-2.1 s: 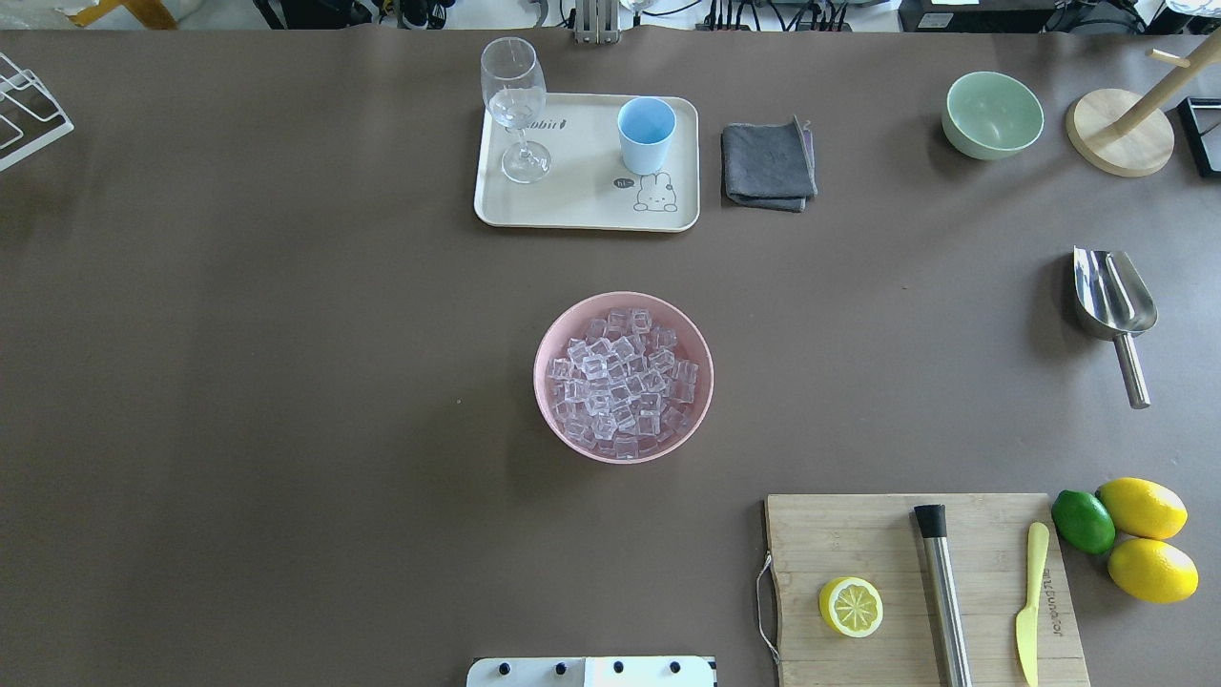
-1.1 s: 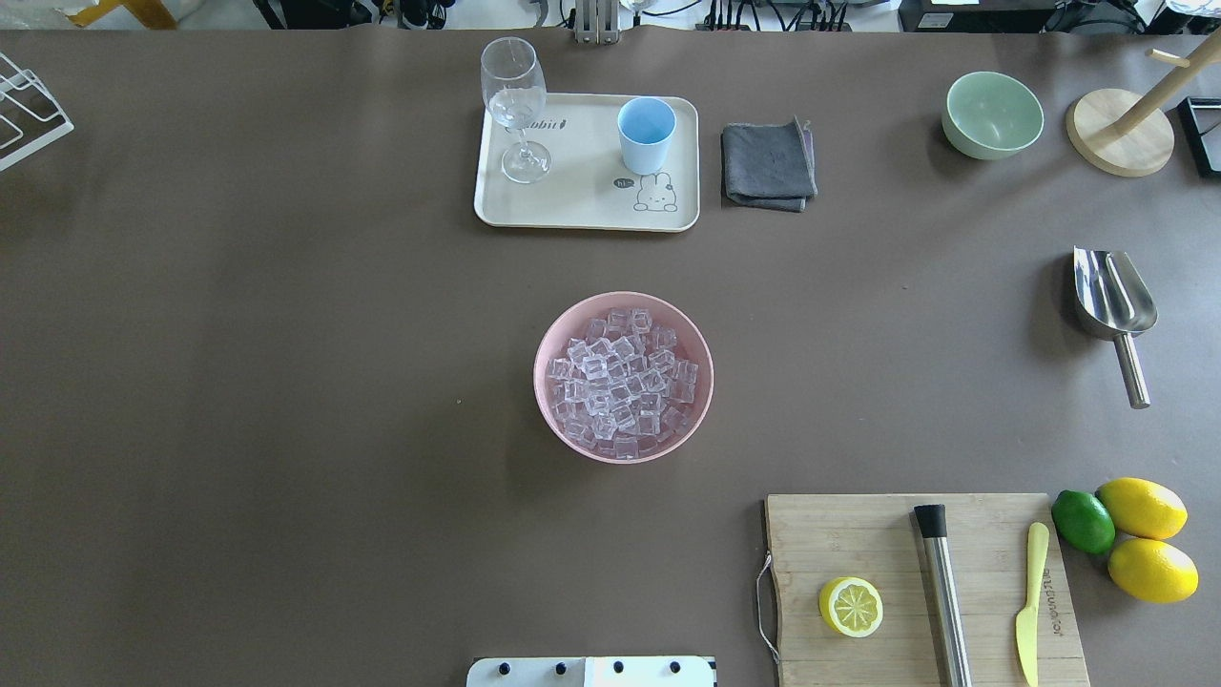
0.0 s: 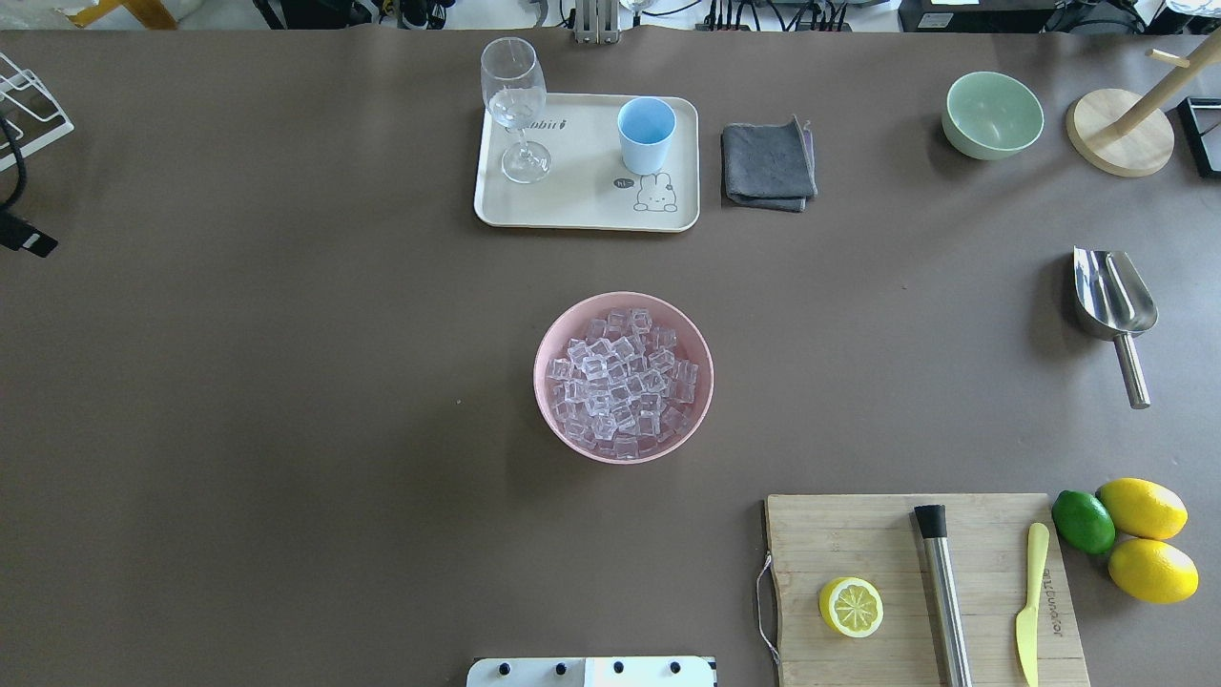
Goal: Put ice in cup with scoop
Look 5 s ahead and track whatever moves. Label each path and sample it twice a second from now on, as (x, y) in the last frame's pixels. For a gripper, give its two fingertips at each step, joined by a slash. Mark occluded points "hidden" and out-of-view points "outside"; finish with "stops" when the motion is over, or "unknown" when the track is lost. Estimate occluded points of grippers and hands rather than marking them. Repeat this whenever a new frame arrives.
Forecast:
metal scoop: (1116, 313) (1116, 313) (1116, 313) (1116, 313) (1116, 313) (1116, 313) (1116, 313) (1116, 313) (1117, 306) (1109, 246) (1059, 203)
robot's left gripper: (3, 210)/(50, 249) (128, 230)/(161, 279) (183, 252)/(209, 305) (309, 314)/(321, 376) (369, 325)/(372, 392) (421, 322)/(412, 389) (473, 317)/(459, 383) (500, 342)/(482, 407) (520, 354)/(500, 419) (538, 340)/(527, 408) (548, 360)/(538, 428)
robot's right gripper: outside outside (1164, 278)/outside (1131, 302)/(1200, 310) (1105, 342)/(1175, 347) (1093, 364)/(1162, 368) (1100, 368)/(1142, 369) (1109, 369)/(1133, 369) (1123, 362)/(1141, 361) (1138, 317)/(1157, 312) (1096, 277)/(1113, 269)

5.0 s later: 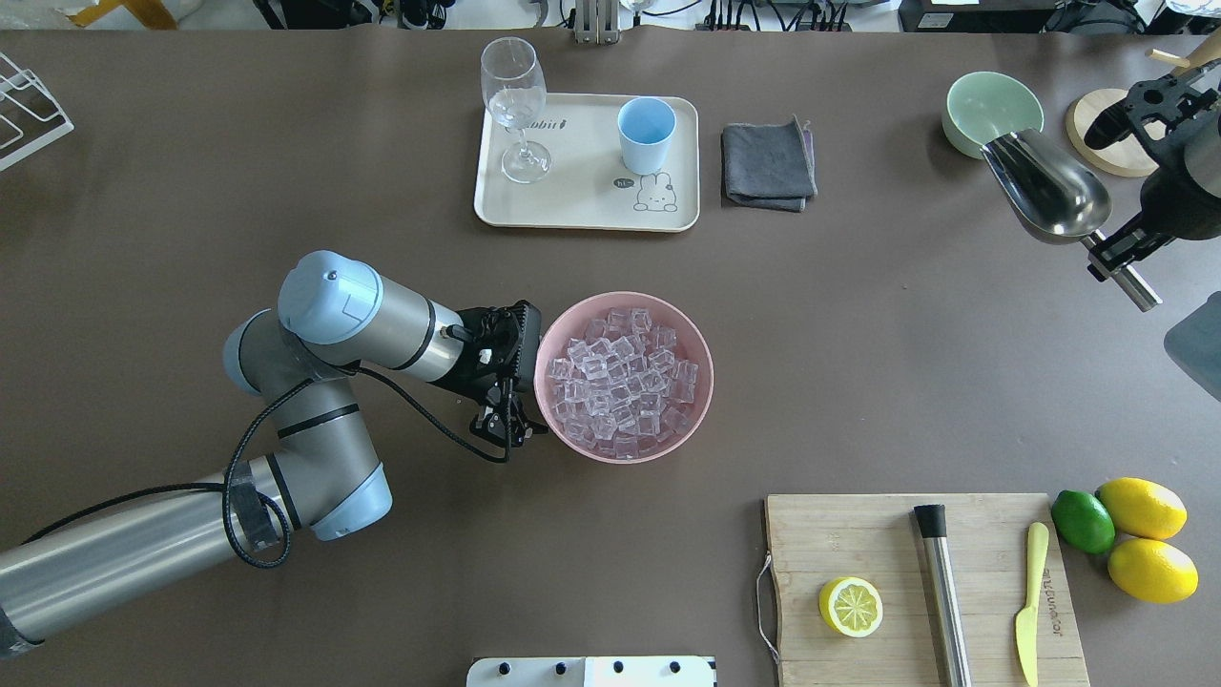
metal scoop: (1059, 202) (1024, 191) (973, 205) (897, 230) (818, 258) (778, 286) (753, 348) (732, 362) (715, 360) (690, 351) (679, 350)
robot's right gripper: (1096, 277)/(1112, 268) (1080, 249)/(1089, 234) (1043, 233)/(1044, 214) (968, 235)/(964, 217) (888, 257)/(882, 238) (847, 292)/(841, 274) (816, 333)/(812, 315) (803, 341)/(800, 323) (790, 341)/(787, 323) (763, 336)/(760, 319) (745, 340)/(743, 323)

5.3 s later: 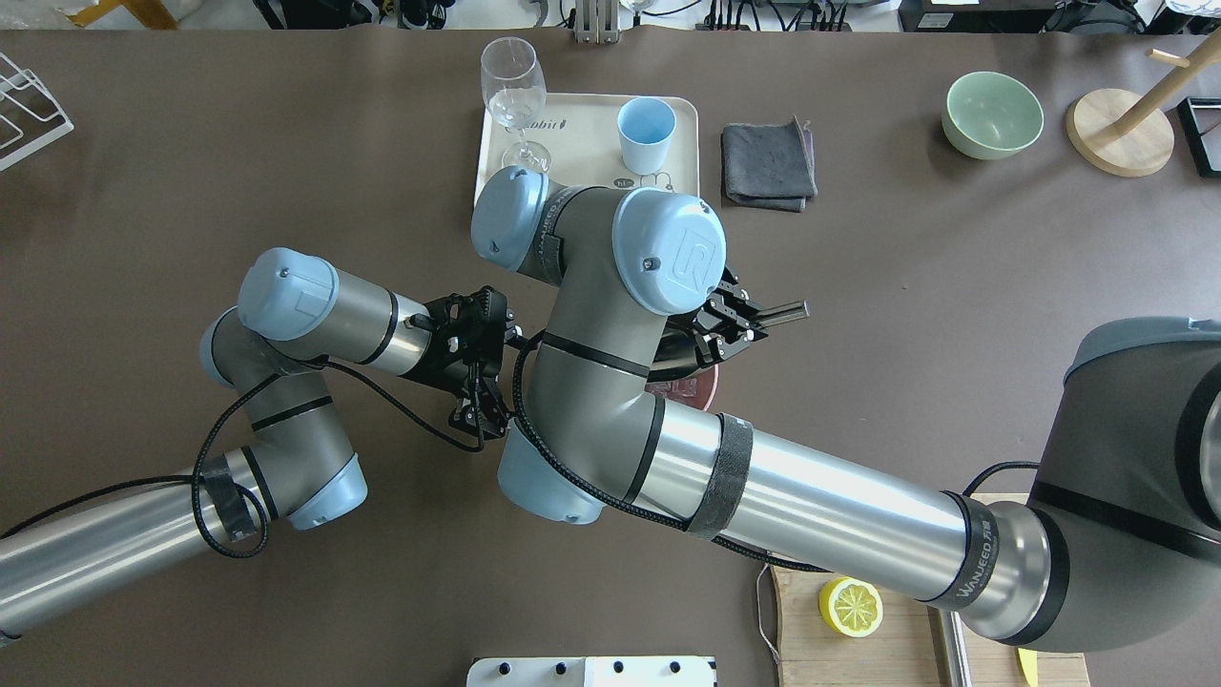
metal scoop: (674, 349) (655, 343) (644, 338) (638, 333) (642, 330) (657, 328) (671, 330) (711, 272) (763, 185) (794, 123) (778, 113)
pink bowl of ice: (630, 366) (627, 353) (620, 344) (613, 338) (610, 337) (601, 344) stops
clear ice cubes: hidden (591, 340) (587, 333) (583, 324) (592, 319) (618, 319) (634, 321) (680, 265) (741, 180) (778, 120) (761, 109)
robot's left gripper: (529, 352)/(523, 419) (531, 356)/(525, 424) (531, 357)/(524, 424) (525, 343)/(521, 409) (489, 311)/(493, 373) (487, 311)/(493, 371) (503, 323)/(507, 384) (518, 342)/(519, 405) (513, 334)/(513, 397) (404, 291)/(416, 354) (232, 242)/(268, 293)
robot's right gripper: (739, 345)/(738, 328) (744, 353)/(744, 336) (742, 355)/(743, 338) (725, 350)/(726, 333) (731, 351)/(733, 334) (741, 354)/(744, 336) (753, 357)/(756, 339) (776, 303)/(781, 286) (829, 243)/(839, 230) (832, 202)/(845, 194) (808, 181)/(825, 174)

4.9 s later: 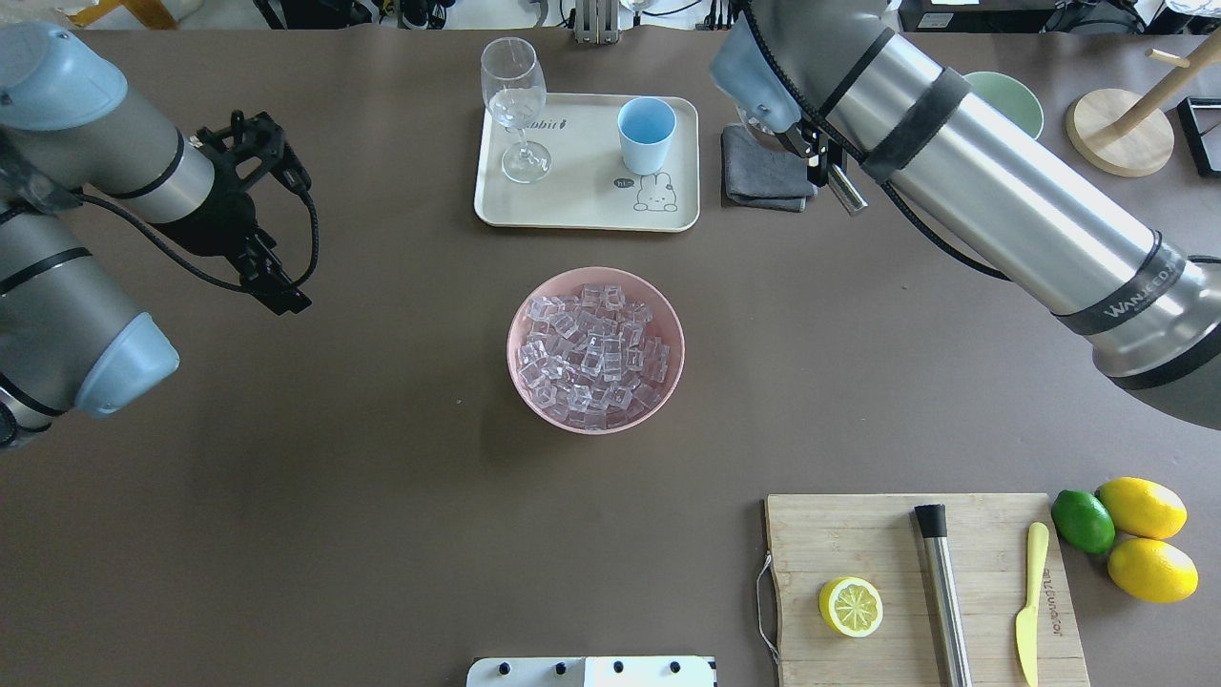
metal scoop: (782, 116) (764, 104) (737, 117) hidden hidden hidden hidden hidden hidden hidden hidden
clear ice cubes: (767, 115) (745, 95) (717, 112) hidden hidden hidden hidden hidden hidden hidden hidden
robot's left gripper: (277, 253)/(305, 307) (99, 216)/(150, 256) outside outside outside outside outside stops
robot's right gripper: (813, 188)/(829, 180) (806, 161)/(822, 153) (788, 161)/(802, 152) (779, 174)/(791, 164) (786, 170)/(798, 159) (782, 164)/(794, 154) (786, 151)/(797, 140) (802, 145)/(812, 134) (808, 136)/(817, 124) (820, 133)/(829, 121) (823, 127)/(832, 115)

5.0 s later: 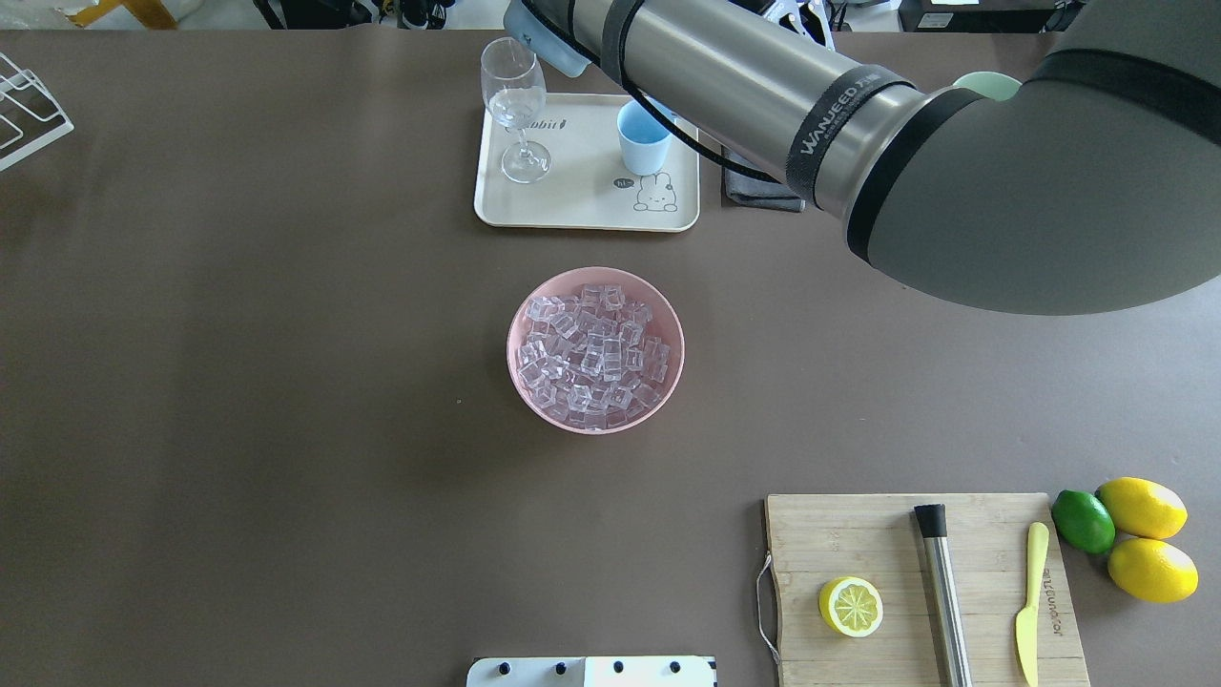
metal scoop: hidden hidden hidden hidden hidden hidden hidden hidden hidden (983, 42) (1104, 92)
robot's right gripper: (823, 127)/(832, 115) (821, 112)/(830, 99) (821, 108)/(830, 95) (817, 100)/(826, 86) (812, 95)/(820, 82) (813, 93)/(822, 79) (818, 87)/(827, 73) (811, 77)/(819, 63) (880, 31)/(889, 17) (1030, 52)/(1043, 39) (1150, 164)/(1167, 154)

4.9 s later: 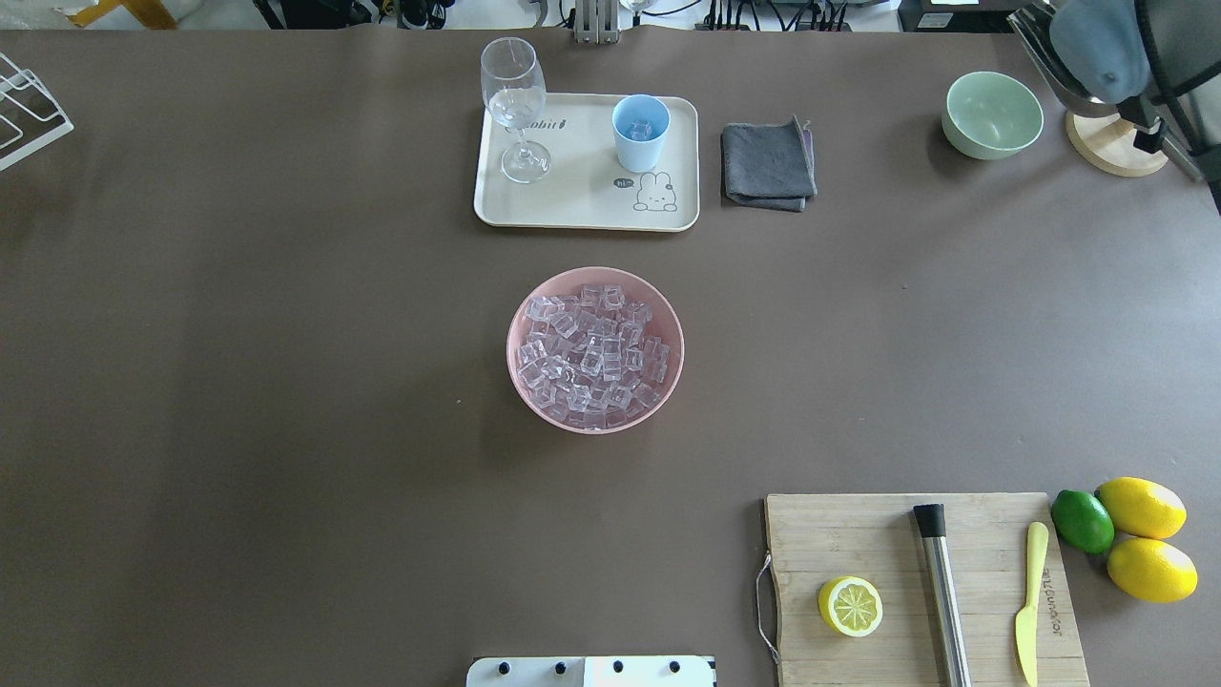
metal scoop: (1089, 74) (1135, 154) (1153, 219) (1137, 257) (1120, 289) (1107, 304) (1093, 310) stops
robot's right gripper: (1134, 136)/(1150, 125) (1149, 222)/(1168, 217) (1165, 305)/(1182, 304) (1136, 336)/(1152, 337) (1122, 356)/(1138, 358) (1108, 374)/(1124, 376) (1094, 374)/(1110, 375) (1075, 360)/(1131, 363) (1118, 288)/(1187, 284) outside outside

